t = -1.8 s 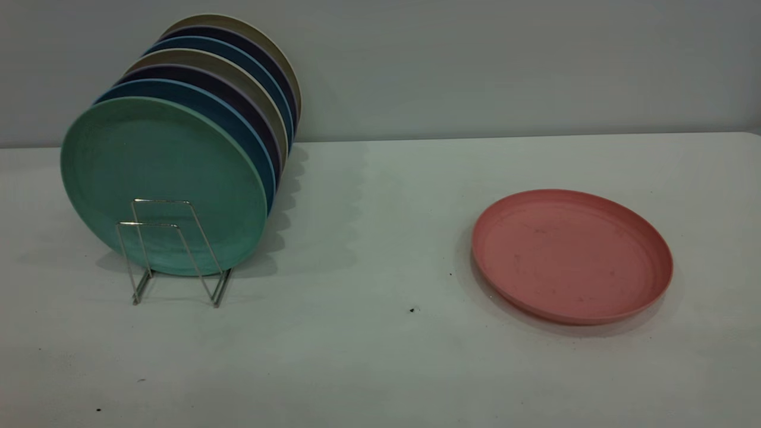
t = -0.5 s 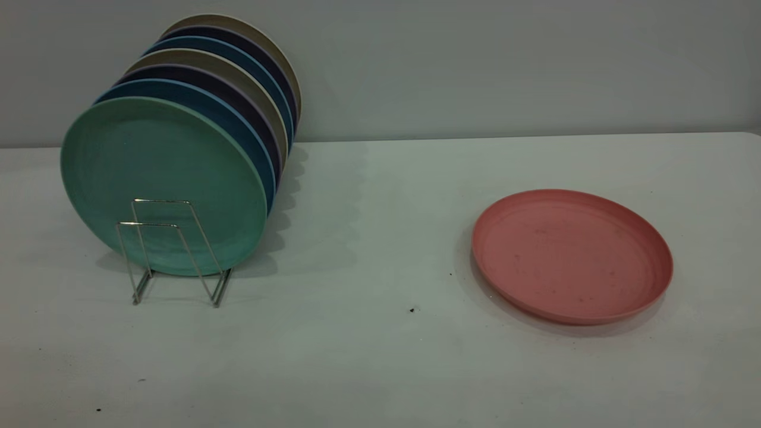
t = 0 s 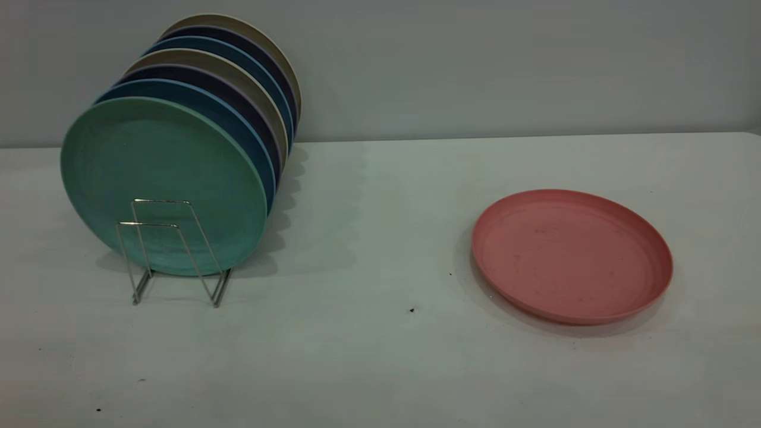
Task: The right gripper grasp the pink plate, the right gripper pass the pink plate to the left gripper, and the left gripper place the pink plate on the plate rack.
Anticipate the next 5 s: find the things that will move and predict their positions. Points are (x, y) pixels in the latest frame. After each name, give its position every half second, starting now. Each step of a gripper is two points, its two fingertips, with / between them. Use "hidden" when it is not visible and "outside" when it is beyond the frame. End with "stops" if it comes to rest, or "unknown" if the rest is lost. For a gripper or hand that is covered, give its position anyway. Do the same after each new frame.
pink plate: (572, 256) (572, 256) (572, 256) (572, 256) (564, 250) (547, 239) (530, 228) (477, 223) (441, 194) (433, 184) (428, 184)
left gripper: outside outside outside outside (291, 109)/(243, 117) (302, 93)/(252, 107) (312, 78)/(262, 96) (324, 78)/(276, 100) (331, 122)/(283, 139) (353, 135)/(310, 157) (348, 144)/(329, 155)
right gripper: outside outside outside outside (657, 227)/(701, 237) (632, 231)/(663, 239) (608, 234)/(625, 241) (553, 231)/(563, 237) (517, 211)/(527, 218) (509, 204)/(520, 212) (509, 202)/(520, 211)

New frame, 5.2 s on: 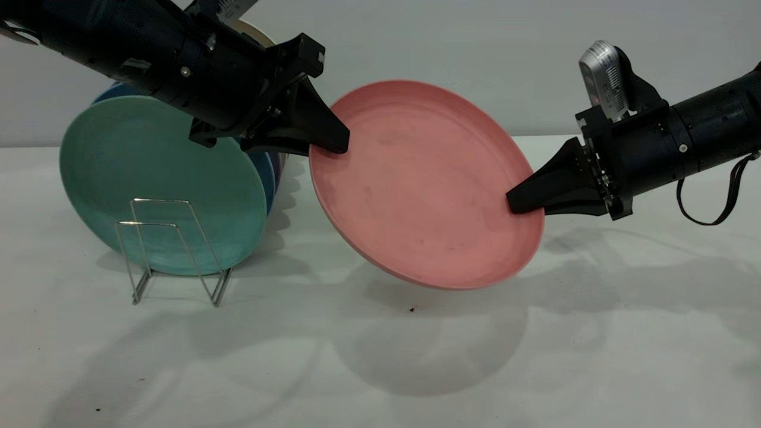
pink plate: (427, 184) (437, 173) (423, 155) (252, 53) (63, 55) (86, 118) (103, 88) (83, 75) (59, 83) (57, 95) (75, 120)
left gripper: (345, 147)/(334, 155) (346, 150)/(335, 156) (329, 127)/(319, 132) outside outside (55, 15)/(46, 18) outside outside outside outside (76, 30)/(71, 25)
right gripper: (509, 202)/(520, 210) (510, 168)/(529, 196) (590, 61)/(603, 99) (598, 65)/(614, 101) stops

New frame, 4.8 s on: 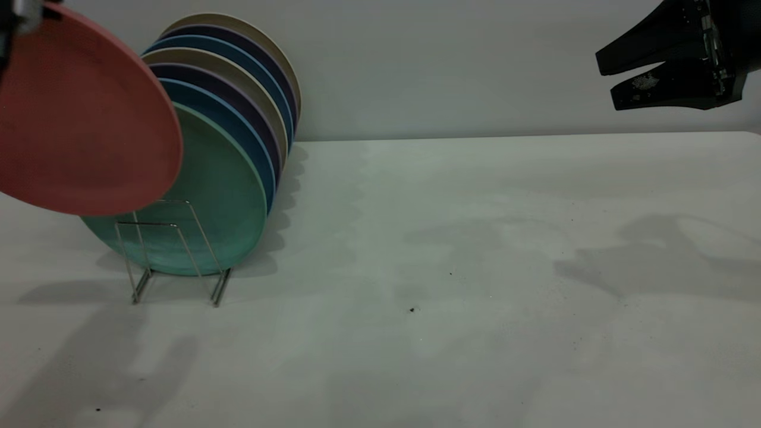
pink plate: (63, 108) (94, 139) (115, 184) (145, 204) (160, 208) stops
left gripper: (62, 15)/(56, 13) (96, 51)/(94, 43) (126, 103)/(121, 96) (145, 124)/(137, 117) (151, 126)/(121, 137) (120, 139)/(71, 170) (67, 125)/(20, 156) outside outside outside outside
right gripper: (598, 63)/(614, 100) (598, 64)/(614, 101) (598, 64)/(614, 101) (598, 65)/(614, 101) (598, 65)/(614, 101) (598, 63)/(614, 99) (608, 25)/(623, 59) outside outside outside outside

